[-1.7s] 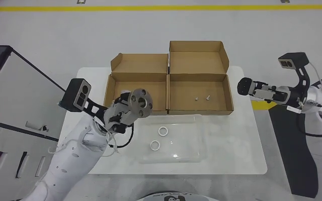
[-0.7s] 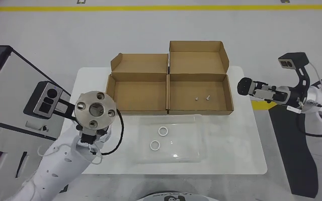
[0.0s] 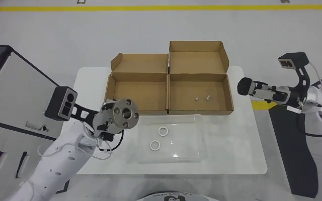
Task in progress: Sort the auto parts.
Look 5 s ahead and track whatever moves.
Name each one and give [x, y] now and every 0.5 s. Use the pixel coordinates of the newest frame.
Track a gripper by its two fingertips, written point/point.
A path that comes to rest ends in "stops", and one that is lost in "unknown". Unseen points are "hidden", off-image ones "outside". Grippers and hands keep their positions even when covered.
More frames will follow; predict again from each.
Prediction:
metal flange: [125, 114] [123, 114] [121, 115] [107, 111] [94, 105] [98, 100] [112, 66] hidden hidden hidden hidden
robot's left gripper: [124, 106]/[122, 117] [97, 94]/[93, 105] [115, 103]/[113, 113] [101, 100]/[98, 111] [95, 98]/[91, 109] [95, 98]/[91, 109] [107, 58]/[109, 65] [122, 49]/[127, 53] [135, 63]/[139, 68] [145, 70]/[148, 74] [144, 78]/[147, 82]

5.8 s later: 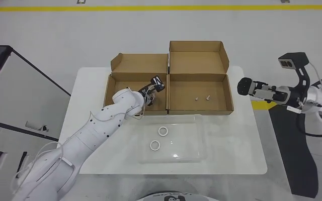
robot's left gripper: [149, 94]/[151, 97] [150, 95]/[153, 99] [145, 85]/[156, 103] [149, 72]/[160, 101] [157, 91]/[163, 124] [157, 107]/[159, 141] [155, 115]/[154, 149] [156, 119]/[157, 151] [155, 121]/[156, 154] [155, 124]/[155, 151] [152, 128]/[152, 149]

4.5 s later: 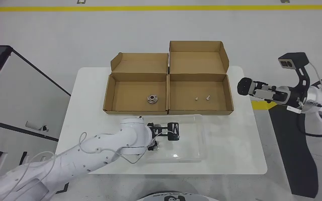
silver ring: [155, 145] [155, 145] [155, 145] [155, 145] [155, 145] [155, 145] [155, 145] [155, 145] [155, 145] [165, 141] [186, 133]
robot's left gripper: [155, 124]/[155, 151] [152, 128]/[152, 149] [155, 133]/[154, 150] [155, 132]/[154, 147] [154, 133]/[153, 148] [154, 135]/[153, 148] [154, 136]/[154, 146] [154, 138]/[154, 144] [155, 141]/[155, 141] [165, 137]/[165, 137] [185, 127]/[185, 128]

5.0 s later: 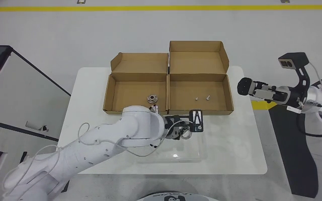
silver ring: [186, 133] [187, 121] [179, 115] [174, 106] [164, 106] [136, 110] [106, 110] [89, 109] [85, 109] [84, 110] [83, 111]
robot's left gripper: [185, 127]/[185, 128] [187, 116]/[187, 116] [178, 108]/[178, 108] [173, 99]/[173, 99] [164, 97]/[164, 97] [138, 99]/[138, 99] [107, 97]/[107, 98] [87, 93]/[87, 94] [87, 93]/[87, 94] [66, 93]/[66, 94] [107, 101]/[107, 102]

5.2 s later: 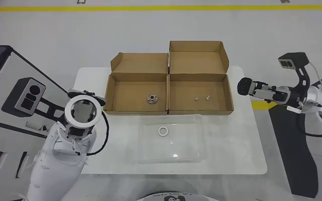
silver ring: [83, 112] [63, 108] [70, 100] [109, 71] [147, 66] [145, 67] [142, 67] [135, 74] [135, 87] [138, 94] [139, 98]
robot's left gripper: [88, 95]/[87, 96] [69, 91]/[69, 92] [69, 91]/[69, 92] [112, 53]/[112, 54] [147, 64]/[147, 64] [150, 62]/[150, 62] [140, 59]/[141, 60] [128, 69]/[128, 69] [131, 85]/[131, 86] [137, 93]/[137, 93] [138, 95]/[138, 96]

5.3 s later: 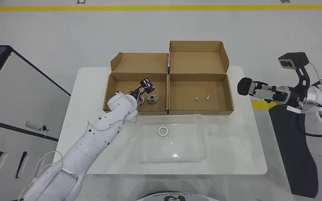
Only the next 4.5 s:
robot's left gripper: [137, 97]/[137, 97] [137, 96]/[139, 99] [136, 90]/[144, 101] [138, 78]/[156, 101] [152, 82]/[166, 112] [151, 99]/[163, 133] [150, 99]/[163, 133] [161, 113]/[172, 148] [161, 120]/[170, 150] [166, 128]/[168, 137]

